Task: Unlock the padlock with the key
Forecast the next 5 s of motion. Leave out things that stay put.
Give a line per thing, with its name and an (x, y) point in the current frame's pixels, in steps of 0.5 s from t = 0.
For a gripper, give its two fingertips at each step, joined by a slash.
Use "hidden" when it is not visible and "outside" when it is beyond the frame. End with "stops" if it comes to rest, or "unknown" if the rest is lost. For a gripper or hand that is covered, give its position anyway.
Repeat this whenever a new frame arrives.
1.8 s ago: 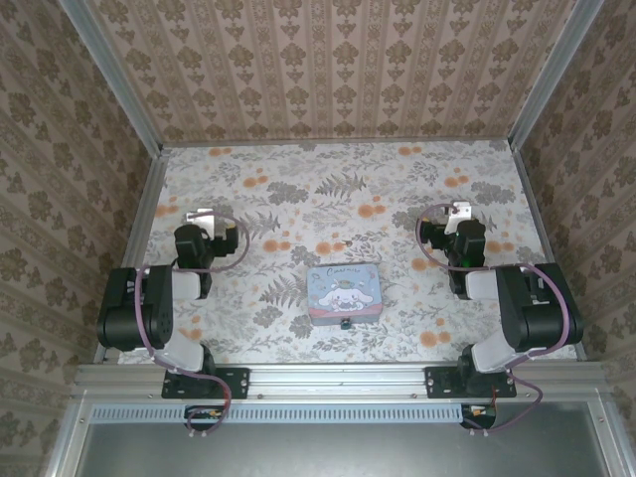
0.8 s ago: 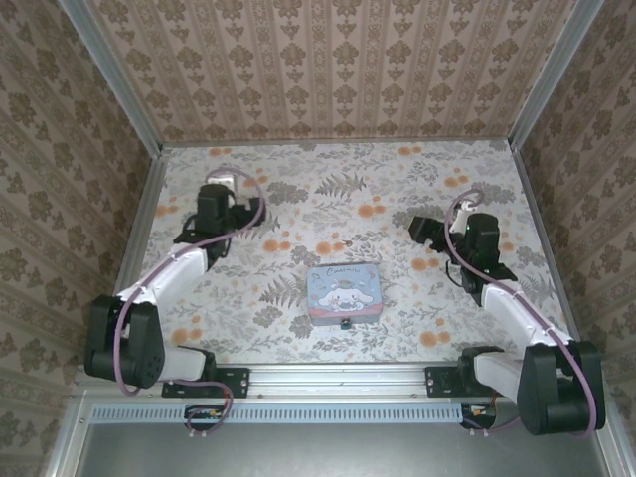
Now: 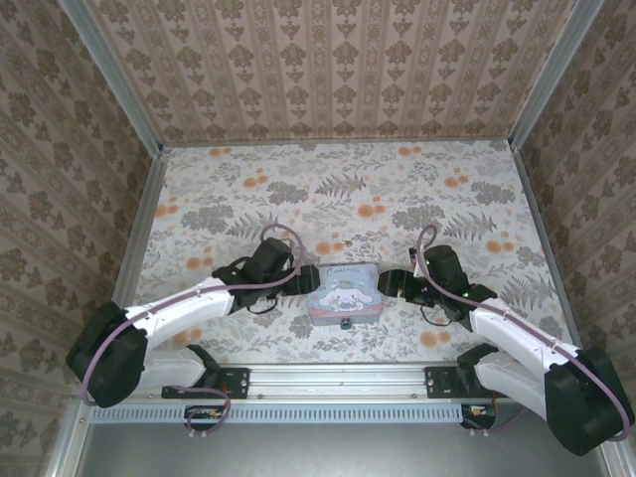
blue cartoon tin box: (344, 293) (336, 292) (303, 282) (289, 254) (301, 224) (326, 215) (333, 227) (335, 230) (331, 222) (335, 225) (336, 226)
small teal padlock: (346, 324) (337, 322) (310, 308) (301, 277) (311, 245) (326, 240) (333, 253) (335, 256) (331, 248) (333, 251) (334, 252)
small silver key: (346, 242) (346, 242) hidden hidden (346, 242) (346, 245) (348, 257) (350, 264) stops
robot's left gripper: (287, 281)/(314, 278) (303, 287)/(323, 284) (264, 285)/(280, 276) (242, 273)/(257, 261) (270, 226)/(285, 216) (298, 209)/(316, 203) (309, 225)/(326, 219) (302, 223)/(320, 216) (301, 218)/(320, 210) (300, 219)/(323, 207) (279, 221)/(303, 209)
robot's right gripper: (378, 283)/(397, 288) (361, 288)/(374, 290) (320, 271)/(328, 272) (284, 230)/(292, 232) (315, 193)/(322, 196) (350, 204)/(357, 208) (361, 224)/(368, 228) (355, 215)/(362, 220) (349, 208)/(361, 217) (360, 220)/(376, 229) (352, 258)/(366, 263)

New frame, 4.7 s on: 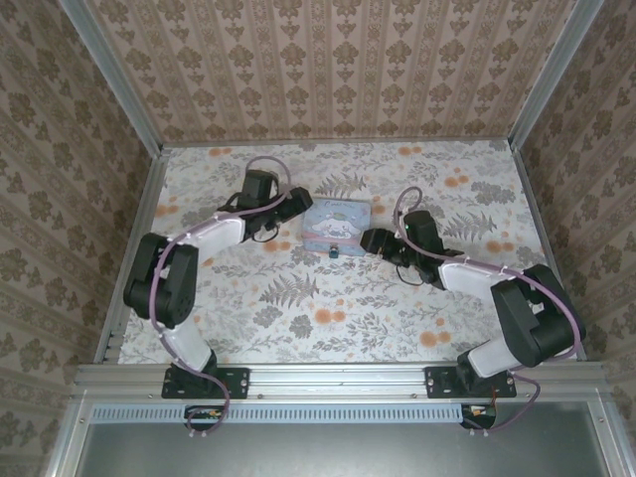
robot's left gripper: (285, 215)/(308, 202) (281, 232)/(307, 221) (285, 241)/(310, 230) (285, 239)/(311, 228) (281, 240)/(307, 228) (283, 239)/(307, 226) (282, 240)/(306, 227) (278, 242)/(302, 228) (282, 240)/(306, 231) (289, 247)/(313, 237) (287, 247)/(312, 236)
robot's right gripper: (361, 240)/(376, 247) (348, 252)/(363, 258) (347, 250)/(362, 255) (342, 262)/(358, 259) (344, 270)/(357, 265) (345, 269)/(357, 264) (348, 267)/(354, 263) (346, 268)/(346, 268) (346, 271)/(346, 271) (339, 285)/(350, 284) (338, 285)/(349, 282)

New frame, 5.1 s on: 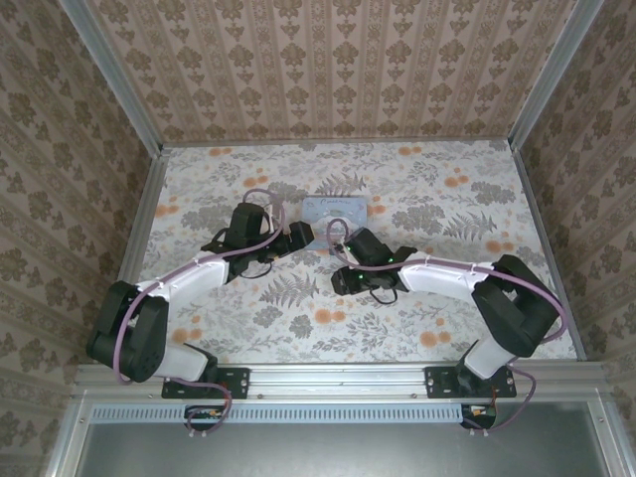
robot's left gripper: (287, 247)/(311, 236) (287, 247)/(311, 235) (287, 247)/(311, 235) (288, 245)/(311, 233) (289, 247)/(312, 234) (297, 258)/(319, 244) (298, 259)/(320, 245) (298, 260)/(319, 245) (291, 260)/(312, 244) stops
robot's right gripper: (336, 285)/(348, 282) (335, 292)/(345, 288) (335, 285)/(336, 285) (334, 274)/(335, 274) (334, 282)/(335, 282) (338, 282)/(349, 282) (339, 279)/(354, 280) (334, 275)/(348, 276) (319, 276)/(333, 276) (326, 275)/(340, 275) (331, 282)/(346, 282)

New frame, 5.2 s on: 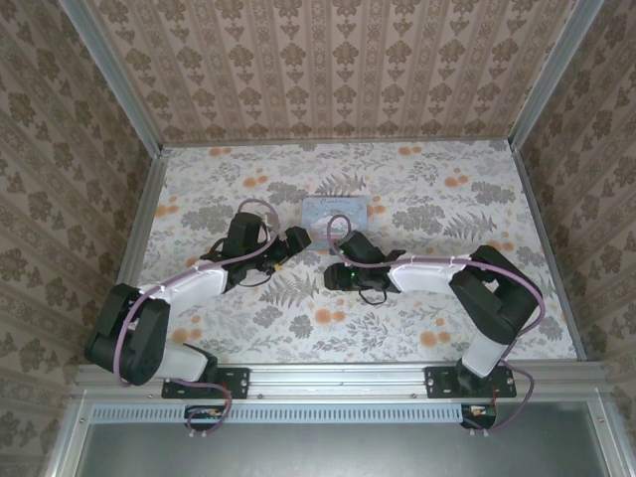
small silver key: hidden hidden hidden hidden hidden (345, 269) (343, 260) (341, 251) stops
robot's left gripper: (288, 257)/(309, 241) (287, 259)/(308, 242) (284, 258)/(305, 241) (284, 258)/(305, 241) (285, 259)/(306, 243) (304, 259)/(322, 241) (329, 256)/(339, 237) (343, 250)/(348, 230) (345, 247)/(348, 229) (342, 245)/(344, 228) (341, 245)/(343, 232)
robot's right gripper: (329, 281)/(343, 280) (322, 284)/(336, 280) (327, 283)/(333, 280) (337, 286)/(338, 286) (350, 288)/(350, 288) (347, 273)/(348, 273) (344, 257)/(345, 257) (342, 250)/(342, 250) (340, 248)/(341, 248) (342, 253)/(343, 253) (342, 253)/(343, 253)

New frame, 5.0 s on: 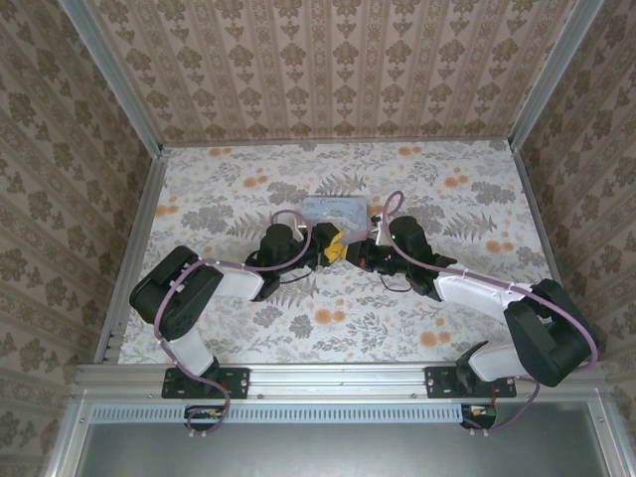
small silver key: (340, 250) (340, 250) (340, 249) (351, 232) (345, 215) (339, 207) (333, 207) (333, 204) (330, 199) (325, 200) (338, 248)
robot's left gripper: (341, 245)/(343, 232) (342, 242)/(343, 235) (343, 239)/(343, 239) (335, 215)/(335, 215) (338, 199)/(338, 199) (340, 195)/(340, 195) (341, 195)/(341, 195) (341, 195)/(341, 195) (335, 198)/(338, 194) (309, 202)/(318, 197) (314, 256)/(333, 258)
robot's right gripper: (342, 253)/(343, 253) (342, 252)/(343, 252) (342, 251)/(343, 251) (355, 233)/(363, 238) (349, 214)/(353, 219) (342, 208)/(344, 211) (336, 208)/(337, 211) (336, 208)/(336, 209) (337, 206)/(337, 206) (347, 207)/(347, 207) (354, 208)/(354, 209)

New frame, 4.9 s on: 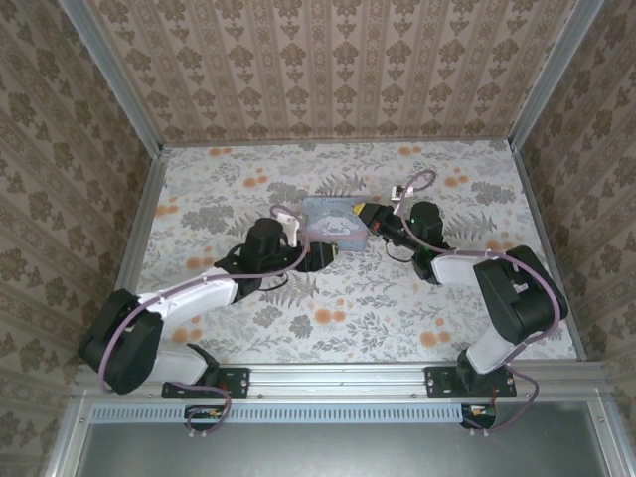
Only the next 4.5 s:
blue cartoon tin box: (335, 223) (335, 222) (336, 222) (340, 217) (344, 213) stops
robot's left gripper: (314, 249)/(333, 251) (314, 263)/(334, 267) (321, 251)/(340, 256) (326, 244)/(344, 249) (333, 240)/(351, 245) (341, 240)/(358, 245) (345, 237)/(359, 238) (345, 241)/(357, 240) (347, 237)/(356, 236) (346, 238)/(349, 237)

